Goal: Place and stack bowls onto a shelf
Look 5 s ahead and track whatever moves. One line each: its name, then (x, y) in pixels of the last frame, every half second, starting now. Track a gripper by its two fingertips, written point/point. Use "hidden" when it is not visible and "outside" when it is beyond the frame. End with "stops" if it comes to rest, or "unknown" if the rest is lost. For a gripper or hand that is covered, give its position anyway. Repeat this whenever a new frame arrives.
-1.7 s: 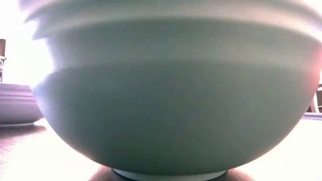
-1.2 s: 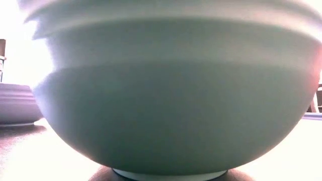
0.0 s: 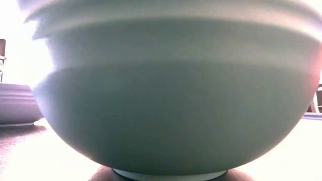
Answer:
white ribbed bowl: (12, 104) (12, 104) (12, 104) (12, 104) (13, 104) (18, 100) hidden hidden hidden hidden hidden

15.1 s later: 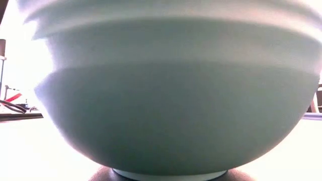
green ribbed bowl: (172, 75) (172, 75) (172, 75) (172, 75) (161, 77) (158, 63) (190, 36) (205, 33) (210, 35) (211, 21) (216, 18)
left gripper: outside outside outside outside outside outside (166, 33)/(172, 30) (180, 35)/(185, 33) (186, 37)/(191, 35) (189, 26)/(194, 24) (193, 24)/(198, 22)

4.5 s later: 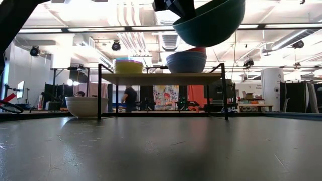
green ribbed bowl: (211, 21) (216, 18) (222, 16) (228, 11) (234, 4) (223, 13) (211, 22) (201, 31) (192, 41) (187, 48) (188, 49)
left gripper: (189, 26)/(194, 24) (193, 24)/(198, 22) (198, 22)/(203, 19) (202, 19)/(207, 15) (205, 14)/(213, 9) outside outside outside outside outside outside
right gripper: outside outside outside outside outside outside (211, 24)/(215, 26) (207, 31)/(211, 32) (200, 41)/(204, 43) (194, 47)/(200, 49) (194, 42)/(201, 45)

